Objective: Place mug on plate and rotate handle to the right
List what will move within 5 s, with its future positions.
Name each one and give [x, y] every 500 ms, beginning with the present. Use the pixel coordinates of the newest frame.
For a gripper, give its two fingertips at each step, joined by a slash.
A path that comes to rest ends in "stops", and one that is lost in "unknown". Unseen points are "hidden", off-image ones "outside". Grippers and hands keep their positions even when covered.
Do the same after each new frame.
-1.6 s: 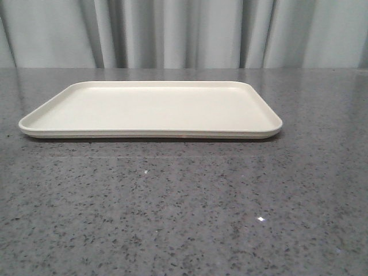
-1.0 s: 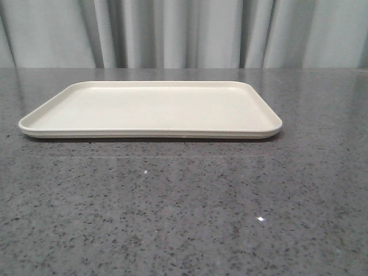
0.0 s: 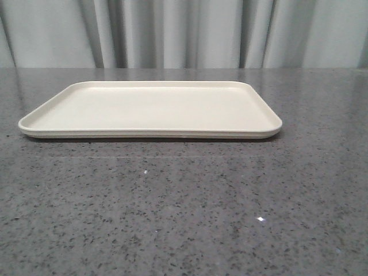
white smiley mug with black handle: hidden hidden hidden hidden hidden hidden hidden [112, 2] [130, 39] [153, 74] [160, 78]
left gripper: outside outside outside outside outside outside outside outside [110, 23]/[99, 24] [129, 44]/[117, 44] [135, 47]/[123, 47]

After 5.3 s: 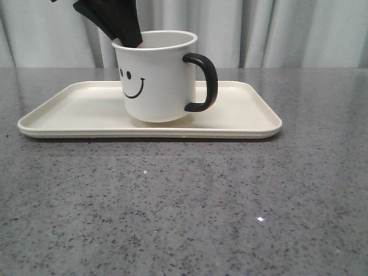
white smiley mug with black handle: [161, 76] [158, 78] [160, 83] [160, 79] [159, 74] [156, 77] [155, 80] [153, 84] stops
left gripper: [136, 46]/[124, 46] [134, 49]/[122, 49] [136, 56]/[125, 56] [137, 50]/[125, 51] [136, 42]/[124, 42] [135, 41]/[121, 41] [137, 36]/[120, 37] [139, 30]/[119, 32] [140, 27]/[118, 29] outside outside

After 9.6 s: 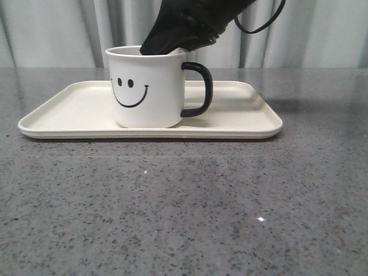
white smiley mug with black handle: [152, 86] [152, 86] [154, 86] [158, 83] [159, 72] [163, 37] [168, 16] [178, 43] [168, 61] [163, 66] [162, 76]
right gripper: [144, 55]/[164, 59] [146, 58]/[163, 61] [151, 60]/[164, 61] [160, 57]/[169, 58] [164, 52]/[172, 54] outside outside [177, 14]/[184, 15] [167, 34]/[174, 35] [163, 39]/[170, 40] [163, 50]/[170, 51]

